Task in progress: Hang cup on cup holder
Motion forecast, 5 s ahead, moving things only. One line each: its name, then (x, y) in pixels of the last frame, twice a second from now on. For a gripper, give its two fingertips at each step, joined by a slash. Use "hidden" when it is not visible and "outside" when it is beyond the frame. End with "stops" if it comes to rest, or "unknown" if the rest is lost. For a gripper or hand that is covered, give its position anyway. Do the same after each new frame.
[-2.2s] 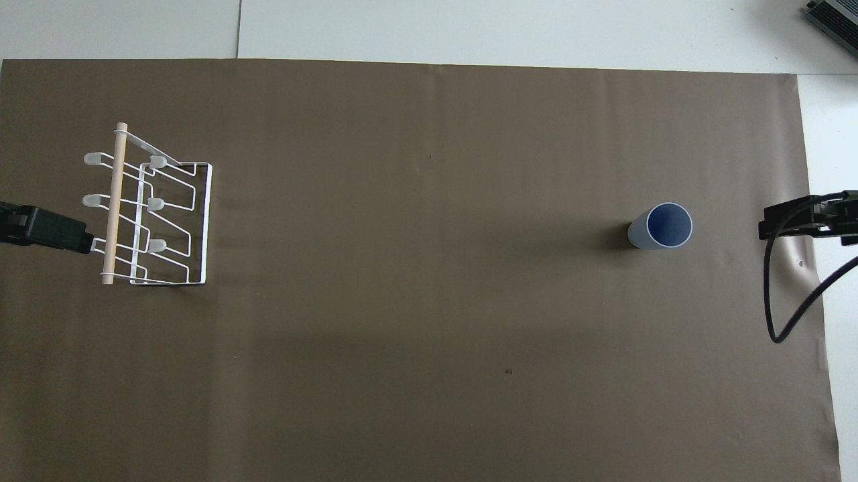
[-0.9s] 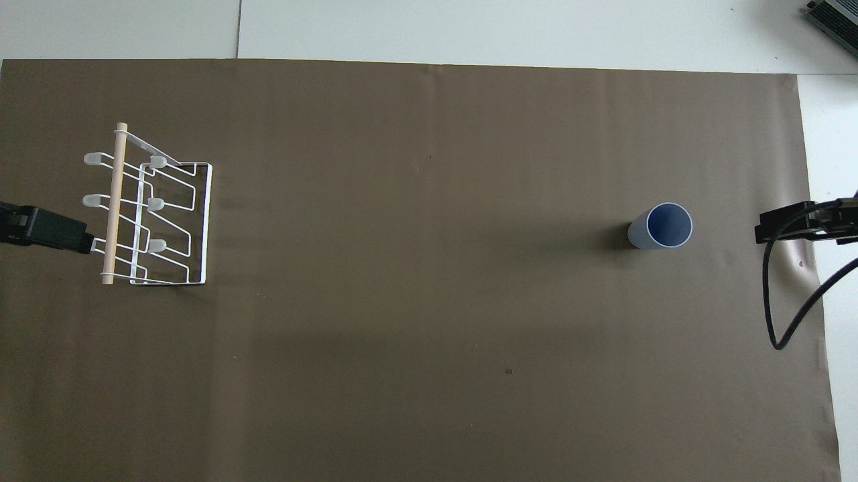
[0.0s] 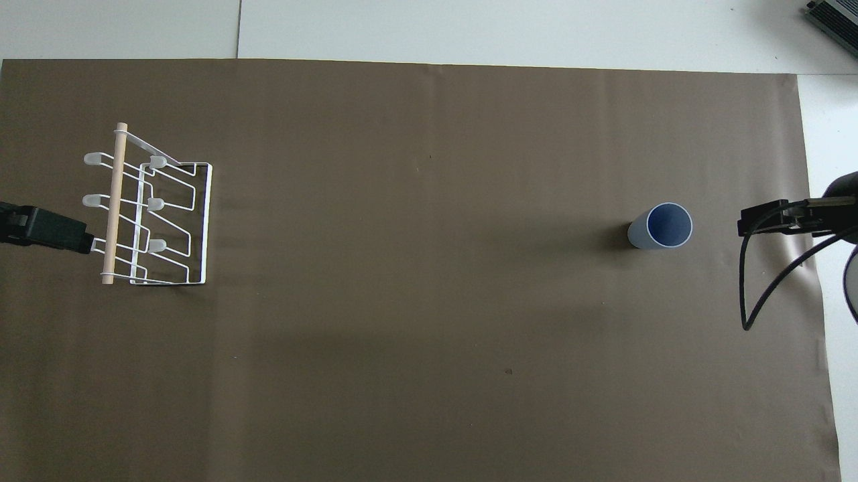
blue plastic cup: (661, 226) (661, 226) (661, 226) (661, 226) (661, 226) (657, 222) (650, 214) (631, 193) (594, 195) (564, 189) (535, 178)
robot's left gripper: (82, 242)/(2, 232) (82, 241)/(2, 232) (82, 241)/(2, 232) (82, 241)/(2, 232) (82, 241)/(2, 232) (82, 241)/(2, 232) (82, 241)/(2, 232) (82, 241)/(2, 232) (84, 241)/(4, 232) (171, 225)/(100, 239) (232, 159)/(189, 222)
robot's right gripper: (813, 229)/(744, 228) (752, 197)/(694, 198) (719, 206)/(668, 209) (713, 215)/(663, 219) (698, 219)/(669, 222) (684, 220)/(681, 220) (675, 213)/(673, 213) (662, 192)/(660, 192) (623, 195)/(622, 194) (591, 196)/(591, 195) (563, 187)/(563, 186)

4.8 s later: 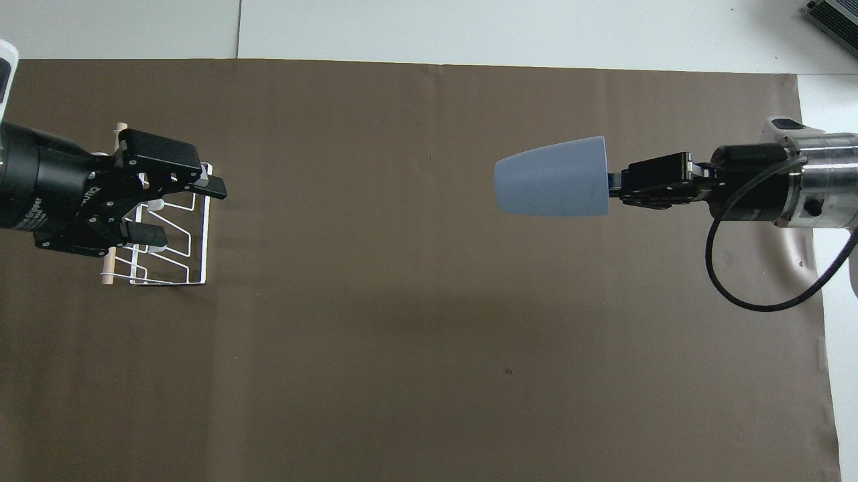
blue plastic cup: (554, 178) (500, 179) (451, 174) (434, 172) (434, 173) (434, 173) (434, 173) (436, 172) (441, 171) stops
robot's left gripper: (216, 189)/(161, 233) (279, 137)/(251, 219) (334, 121)/(326, 212) (350, 128)/(356, 217) (361, 117)/(378, 202) (396, 129)/(413, 214) (401, 135)/(418, 220) (412, 131)/(431, 206) (415, 134)/(434, 205) (415, 134)/(433, 206) (418, 140)/(435, 205)
robot's right gripper: (581, 186)/(581, 185) (525, 193)/(526, 192) (466, 186)/(466, 184) (463, 186)/(463, 184) (463, 186)/(463, 185) (463, 186)/(463, 185) (463, 186)/(463, 185) (464, 185)/(464, 184) (467, 185)/(468, 184) (467, 185)/(468, 184) (467, 189)/(471, 177)

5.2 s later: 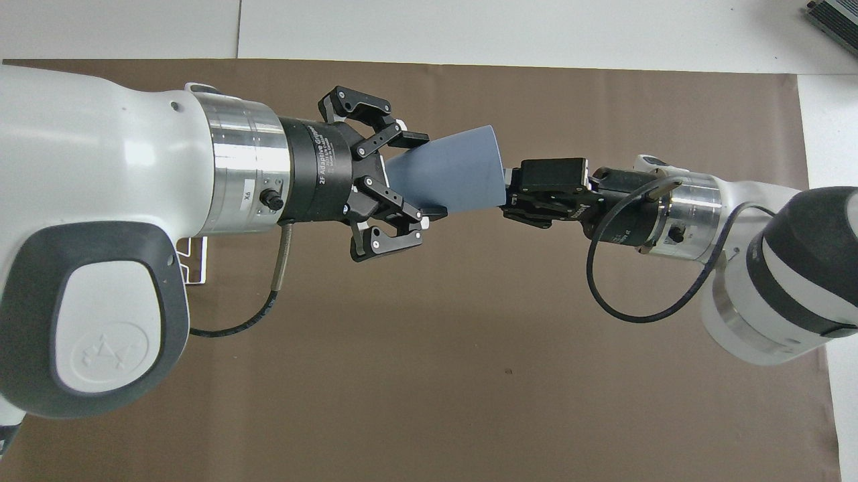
blue plastic cup: (446, 171) (446, 171) (446, 173) (446, 173) (446, 174) (446, 174) (435, 180) (387, 199) (313, 204) (247, 198) (212, 191)
robot's left gripper: (418, 140)/(435, 205) (418, 141)/(435, 205) (418, 142)/(435, 206) (418, 143)/(434, 207) (417, 143)/(434, 207) (416, 143)/(432, 207) (397, 160)/(409, 220) (349, 165)/(355, 223) (295, 171)/(292, 225) (221, 166)/(214, 219) (168, 152)/(154, 203)
robot's right gripper: (467, 189)/(471, 177) (468, 189)/(472, 176) (469, 188)/(473, 174) (476, 186)/(481, 169) (491, 184)/(496, 167) (563, 205)/(566, 191) (658, 231)/(652, 225) (726, 229)/(700, 228) (769, 212)/(718, 217) (732, 207)/(672, 207) (791, 204)/(720, 200)

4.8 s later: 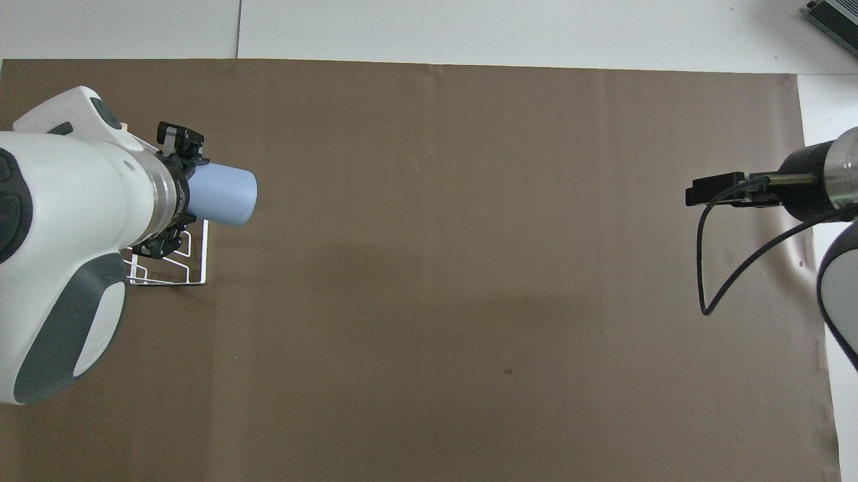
blue plastic cup: (220, 194) (204, 188) (152, 169) (151, 167) (148, 164) (148, 163) (156, 160) (152, 154) (161, 159) (162, 164) (164, 169)
robot's left gripper: (197, 160)/(186, 212) (136, 144)/(117, 194) (132, 134)/(106, 179) (132, 132)/(105, 176) (132, 130)/(104, 173) (127, 125)/(96, 167) (148, 116)/(116, 153) (141, 118)/(109, 154) (153, 128)/(121, 161) (157, 136)/(125, 168) (157, 144)/(125, 175)
robot's right gripper: (756, 199)/(691, 196) (838, 219)/(759, 217) outside/(779, 220) stops

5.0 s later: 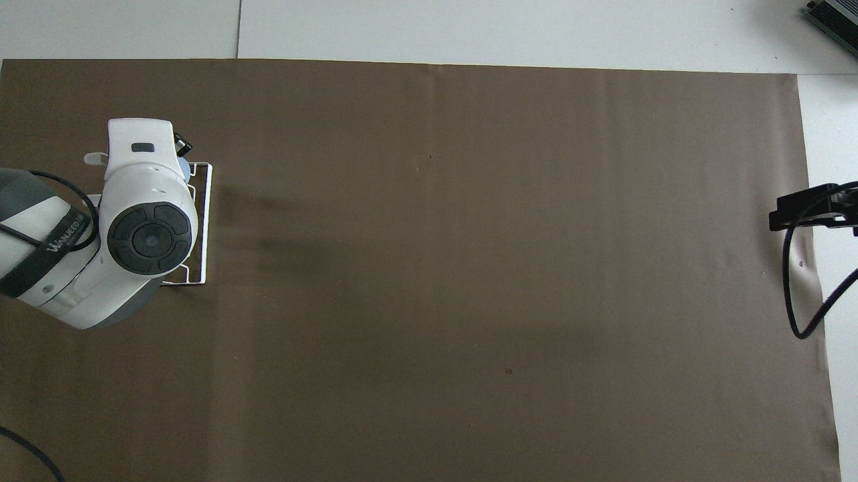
blue plastic cup: (164, 169) (167, 171) (177, 175) stops
robot's left gripper: (157, 144)/(125, 174) (159, 147)/(128, 178) (162, 141)/(124, 178) (160, 132)/(116, 175) (151, 138)/(100, 183) (140, 168)/(68, 199) (138, 196)/(57, 213) (103, 212)/(22, 218) (89, 228)/(9, 228) (96, 231)/(16, 229) (94, 235)/(15, 228)
robot's right gripper: (855, 227)/(777, 221) (854, 227)/(776, 222) (852, 229)/(774, 223) (852, 229)/(774, 224) (848, 236)/(771, 231) (847, 239)/(770, 233) (847, 239)/(770, 234) (842, 243)/(766, 239) stops

